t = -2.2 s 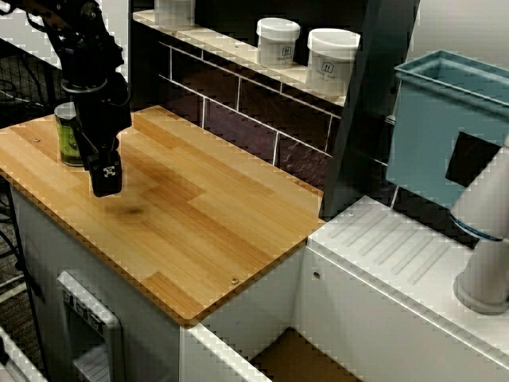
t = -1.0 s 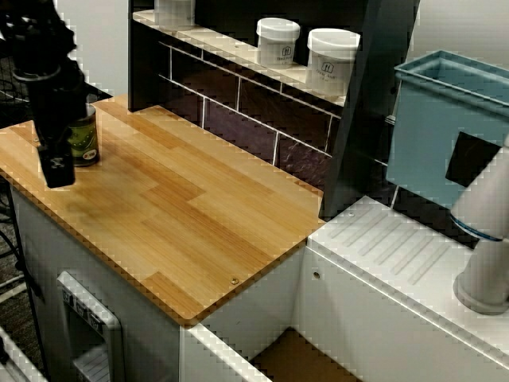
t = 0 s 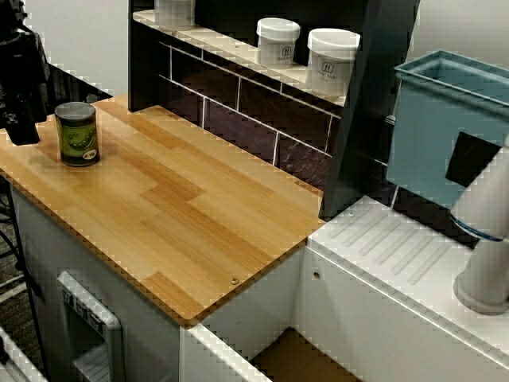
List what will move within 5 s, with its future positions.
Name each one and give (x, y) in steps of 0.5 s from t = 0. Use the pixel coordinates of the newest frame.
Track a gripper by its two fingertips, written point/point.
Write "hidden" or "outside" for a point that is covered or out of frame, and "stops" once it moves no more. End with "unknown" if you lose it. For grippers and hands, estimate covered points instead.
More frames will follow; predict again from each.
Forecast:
green tin can: (77, 135) (78, 135) (81, 135) (86, 138) (107, 151) (135, 166) (163, 181) (187, 201) (206, 217) (212, 221) (212, 221)
black robot gripper: (25, 143)/(34, 123) (40, 151)/(48, 131) (50, 149)/(59, 131) (58, 155)/(68, 137) (80, 169)/(89, 149) (108, 182)/(115, 161) (135, 196)/(141, 174) (154, 220)/(162, 197) (165, 246)/(174, 220) (148, 230)/(156, 205) (128, 204)/(136, 179)

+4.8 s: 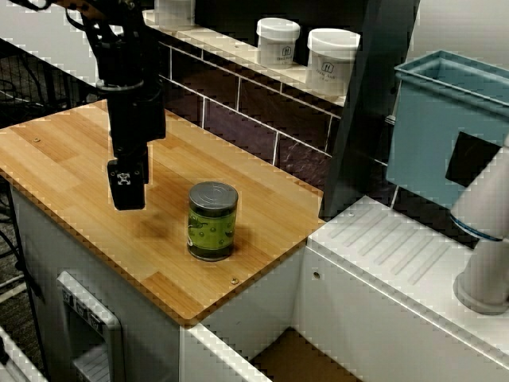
green tin can: (212, 221) (212, 221) (212, 221) (212, 221) (212, 221) (212, 221) (212, 221) (212, 221) (212, 221) (194, 216) (168, 207)
black robot gripper: (130, 208)/(136, 183) (131, 198)/(140, 173) (151, 184)/(160, 160) (172, 196)/(183, 172) (194, 225)/(208, 199) (217, 254)/(233, 227) (239, 283)/(259, 254) (241, 285)/(264, 257) (229, 271)/(255, 244) (204, 256)/(233, 234) (172, 230)/(204, 215)

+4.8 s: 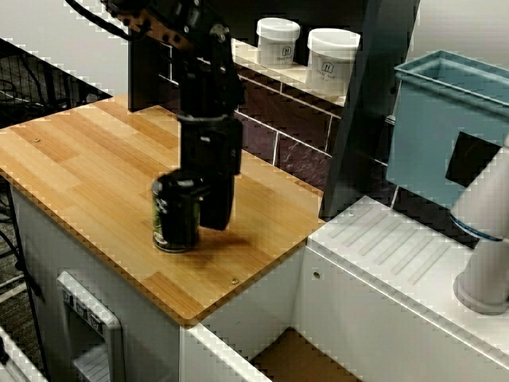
green tin can: (176, 213) (156, 198) (141, 177) (118, 157) (95, 140) (84, 129) (82, 124) stops
black robot gripper: (182, 244)/(212, 228) (156, 210)/(192, 196) (137, 175)/(175, 164) (112, 149)/(149, 138) (90, 132)/(125, 122) (81, 123)/(114, 114) (80, 116)/(111, 107) (79, 97)/(108, 89) (67, 79)/(94, 71) (42, 77)/(68, 68) (28, 99)/(55, 89)

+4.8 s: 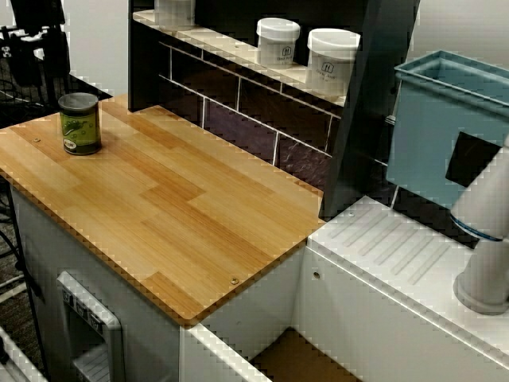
green tin can: (80, 124) (80, 124) (80, 124) (80, 124) (82, 126) (93, 136) (122, 149) (154, 162) (182, 177) (198, 186) (208, 191)
black robot gripper: (30, 85)/(58, 76) (25, 121)/(51, 109) (26, 140)/(48, 127) (37, 135)/(54, 121) (48, 137)/(64, 123) (64, 146)/(80, 131) (94, 160)/(108, 144) (125, 176)/(137, 158) (149, 196)/(159, 175) (155, 205)/(165, 183) (150, 206)/(161, 185)

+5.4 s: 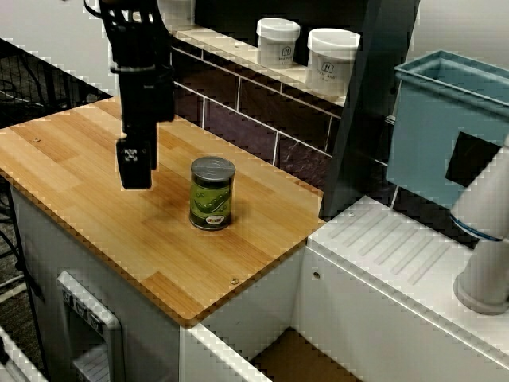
green tin can: (212, 193) (212, 193) (212, 193) (212, 193) (212, 193) (212, 193) (212, 194) (182, 201) (157, 200) (143, 198) (137, 197)
black robot gripper: (137, 188)/(146, 168) (147, 167)/(134, 149) (181, 146)/(159, 129) (229, 155)/(201, 139) (256, 168)/(224, 151) (259, 180)/(227, 161) (251, 200)/(215, 177) (221, 206)/(185, 182) (195, 198)/(159, 171) (179, 186)/(144, 163) (169, 176)/(135, 158)

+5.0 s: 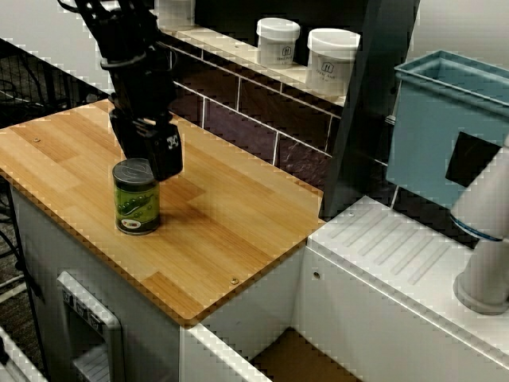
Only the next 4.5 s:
green tin can: (137, 197) (137, 197) (137, 197) (137, 197) (137, 197) (137, 197) (148, 195) (175, 191) (202, 185) (202, 185)
black robot gripper: (169, 176)/(135, 158) (159, 159)/(129, 147) (127, 133)/(102, 124) (99, 160)/(76, 146) (80, 192)/(61, 173) (95, 217)/(74, 195) (126, 231)/(102, 208) (168, 226)/(141, 205) (197, 216)/(168, 197) (173, 212)/(149, 193)

